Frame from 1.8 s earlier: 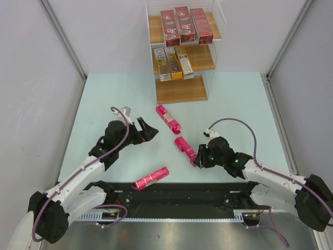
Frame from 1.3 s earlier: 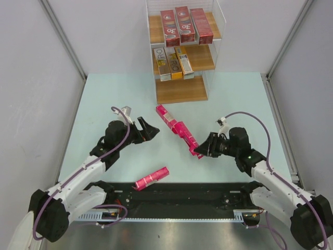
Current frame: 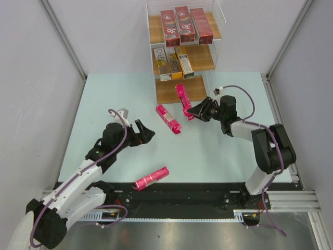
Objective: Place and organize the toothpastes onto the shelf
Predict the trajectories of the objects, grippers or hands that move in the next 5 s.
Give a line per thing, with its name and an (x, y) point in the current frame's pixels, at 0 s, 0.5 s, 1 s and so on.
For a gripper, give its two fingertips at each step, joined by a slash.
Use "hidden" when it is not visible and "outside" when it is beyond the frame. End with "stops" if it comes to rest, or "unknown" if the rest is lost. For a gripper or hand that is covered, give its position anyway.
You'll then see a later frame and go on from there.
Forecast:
pink toothpaste box: (185, 102) (180, 98) (173, 94) stops
pink toothpaste box: (169, 119) (169, 119) (169, 119) (169, 119) (169, 119) (169, 119) (169, 119) (168, 120) (166, 120) (168, 125) (171, 126)
robot's left gripper: (140, 135)/(154, 132) (139, 134)/(153, 131) (138, 134)/(152, 131) (138, 135)/(152, 133) (138, 136)/(152, 133) (138, 137)/(151, 134) (138, 137)/(151, 134) (139, 137)/(152, 134) (142, 139)/(155, 136) (149, 137)/(160, 134) (161, 128)/(169, 125)
robot's right gripper: (188, 111)/(190, 113) (182, 105)/(184, 108) (174, 99)/(175, 102) (172, 99)/(174, 102) (171, 99)/(177, 109) (175, 112)/(185, 119) (171, 122)/(184, 124) (165, 126)/(177, 126) (167, 128)/(171, 128) (171, 133)/(176, 132) (174, 137)/(179, 135)

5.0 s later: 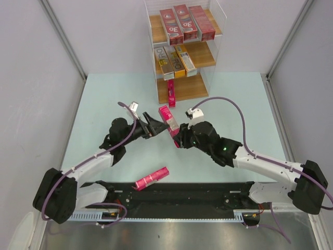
pink toothpaste box: (171, 127) (167, 132) (166, 131) (165, 128) (165, 126) (165, 126) (166, 126) (170, 124) (180, 118) (188, 113) (184, 99)
robot's left gripper: (161, 128)/(169, 125) (164, 125)/(168, 123) (166, 123)/(168, 122) (162, 119)/(163, 118) (164, 117)/(164, 116) (164, 116)/(164, 115) (165, 117)/(165, 116) (165, 118)/(165, 115) (154, 118)/(163, 115) (132, 125)/(147, 121) (131, 126)/(146, 122)
robot's right gripper: (174, 137)/(179, 135) (170, 144)/(175, 142) (169, 143)/(179, 139) (182, 130)/(189, 134) (180, 141)/(179, 144) (175, 143)/(176, 147) (170, 138)/(172, 141) (171, 137)/(172, 139) (184, 129)/(185, 130) (188, 125)/(190, 127) (185, 106)/(186, 108)

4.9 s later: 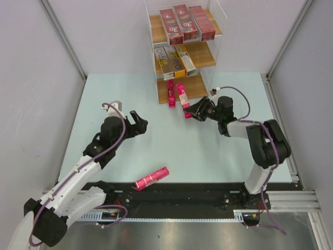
pink toothpaste box: (184, 101) (183, 92) (178, 90) (177, 93) stops
pink toothpaste box: (152, 179) (152, 179) (152, 179) (152, 179) (152, 179) (152, 179) (152, 179) (152, 179) (152, 179) (153, 177) (157, 163)
robot's left gripper: (131, 126)/(146, 121) (130, 128)/(146, 124) (131, 129)/(146, 125) (130, 129)/(146, 126) (130, 129)/(145, 126) (130, 130)/(146, 127) (149, 141)/(162, 145) (157, 166)/(172, 175) (156, 167)/(169, 175) (159, 170)/(165, 174) (161, 152)/(165, 154)
robot's right gripper: (184, 110)/(186, 112) (183, 94)/(184, 97) (177, 98)/(179, 100) (173, 98)/(178, 106) (171, 105)/(179, 113) (180, 118)/(191, 124) (186, 121)/(199, 125) (196, 125)/(210, 128) (199, 127)/(212, 131) stops

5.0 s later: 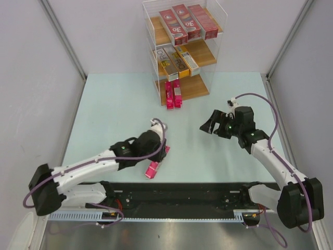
pink toothpaste box: (158, 162) (153, 138) (161, 141) (164, 141) (169, 137) (176, 130) (183, 115) (186, 102) (187, 93) (185, 90) (182, 93)
robot's left gripper: (161, 152)/(165, 154) (152, 128)/(155, 129) (162, 129)/(162, 132) (162, 130)/(162, 133) (160, 127)/(159, 135) (144, 122)/(154, 125) (134, 130)/(149, 129) (134, 131)/(148, 130) (133, 132)/(148, 131) stops
robot's right gripper: (201, 128)/(213, 131) (184, 145)/(192, 143) (170, 159)/(173, 151) (163, 155)/(164, 151) (165, 152)/(165, 150) (178, 140)/(180, 139) (189, 127)/(191, 127) (185, 108)/(187, 109) (184, 95)/(186, 96) (185, 94)/(187, 95) (180, 98)/(183, 99)

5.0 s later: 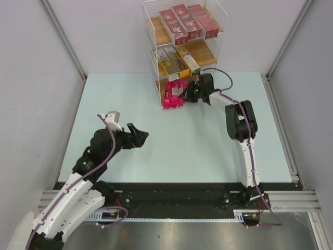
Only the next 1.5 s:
robot's right gripper: (180, 97)/(183, 99) (181, 99)/(192, 106) (181, 105)/(195, 110) (197, 122)/(213, 124)

